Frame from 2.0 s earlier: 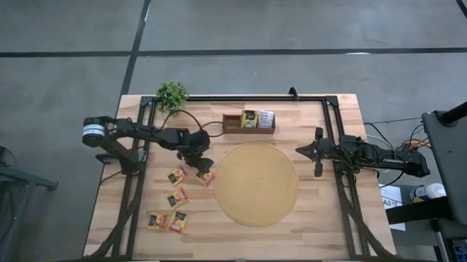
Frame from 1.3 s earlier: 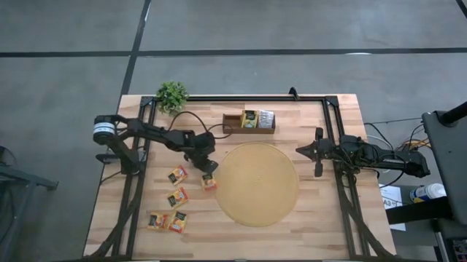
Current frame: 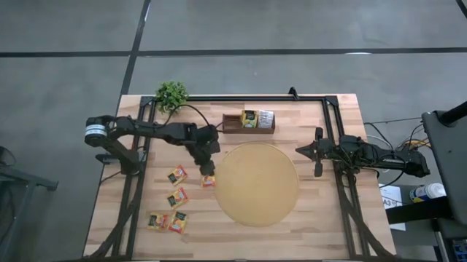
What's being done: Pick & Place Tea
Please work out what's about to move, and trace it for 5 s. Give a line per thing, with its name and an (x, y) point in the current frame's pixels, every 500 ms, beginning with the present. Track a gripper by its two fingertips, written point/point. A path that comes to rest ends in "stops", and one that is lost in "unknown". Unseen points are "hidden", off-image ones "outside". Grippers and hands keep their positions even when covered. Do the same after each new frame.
yellow-red tea packet: (208, 179) (208, 179) (209, 178) (214, 178) (218, 174) (219, 171) hidden hidden hidden hidden hidden
robot's left gripper: (214, 171)/(215, 173) (210, 170)/(211, 181) (209, 170)/(210, 183) (213, 173)/(215, 185) (212, 173)/(213, 183) (212, 174)/(212, 175) (212, 150)/(212, 150) (222, 122)/(222, 122) (231, 114)/(231, 114) stops

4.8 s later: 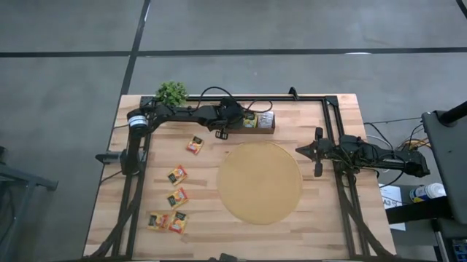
yellow-red tea packet: (195, 145) (195, 145) (195, 145) (195, 145) (195, 145) (195, 145) (195, 145) (195, 145) (195, 144) (199, 141) (203, 138)
robot's left gripper: (230, 115)/(230, 115) (229, 110)/(229, 113) (231, 103)/(231, 110) (225, 103)/(227, 110) (214, 124)/(214, 131) (204, 136)/(201, 143) (205, 135)/(203, 141) (206, 137)/(204, 143) (205, 140)/(204, 142) (205, 136)/(205, 136) (216, 121)/(216, 121)

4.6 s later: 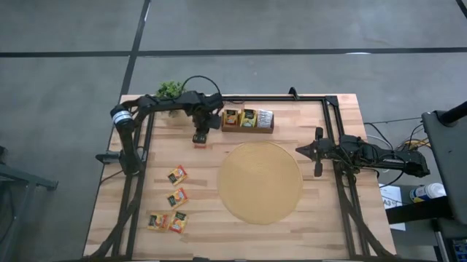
yellow-red tea packet: (200, 140) (203, 137) (207, 134) (210, 130) (210, 130) (210, 130) hidden hidden hidden hidden hidden
robot's left gripper: (208, 132)/(208, 132) (217, 119)/(217, 119) (216, 117)/(216, 119) (213, 114)/(213, 123) (204, 130)/(203, 140) (212, 124)/(211, 134) (214, 127)/(214, 137) (210, 125)/(210, 126) (213, 109)/(214, 110) (230, 109)/(231, 110) (234, 111)/(234, 112)

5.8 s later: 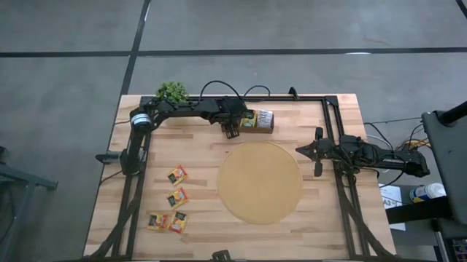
yellow-red tea packet: hidden (234, 119) (236, 119) hidden hidden hidden (232, 115) (230, 120) (225, 127) stops
brown wooden tea box: (247, 123) (247, 123) (247, 123) (246, 123) (245, 122) (245, 120) (245, 117) (244, 124) (240, 129) stops
robot's left gripper: (233, 114)/(235, 121) (230, 110)/(232, 120) (235, 109)/(238, 119) (231, 107)/(234, 117) (231, 104)/(234, 114) (227, 111)/(229, 120) (228, 103)/(231, 113) (227, 116)/(230, 125) (224, 113)/(227, 123) (217, 112)/(221, 121) (204, 119)/(210, 127)

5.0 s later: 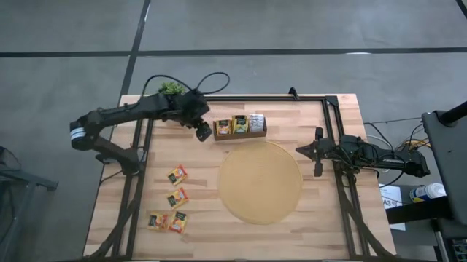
yellow-red tea packet: (177, 175) (177, 175) (177, 175) (177, 175) (178, 175) (178, 175) (180, 176) (185, 174) stops
robot's left gripper: (204, 119)/(210, 127) (182, 146)/(191, 146) (169, 170)/(178, 167) (164, 174)/(174, 171) (168, 177)/(177, 173) (168, 177)/(176, 174) (170, 175)/(172, 174) (178, 169)/(178, 169) (182, 168)/(182, 168) (178, 168)/(184, 168) (174, 172)/(183, 170)

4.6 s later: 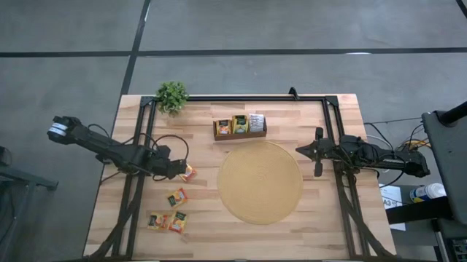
yellow-red tea packet: (188, 172) (188, 172) (188, 172) (188, 172) (188, 172) (188, 171) (194, 169) (203, 158) (216, 138) (224, 127) (224, 127)
robot's left gripper: (176, 170)/(184, 169) (175, 172)/(183, 170) (178, 173)/(186, 170) (178, 170)/(185, 167) (179, 168)/(184, 166) (180, 169)/(183, 168) (185, 168)/(185, 168) (196, 153)/(196, 153) (211, 129)/(211, 129) (221, 120)/(221, 120) (222, 118)/(222, 118)

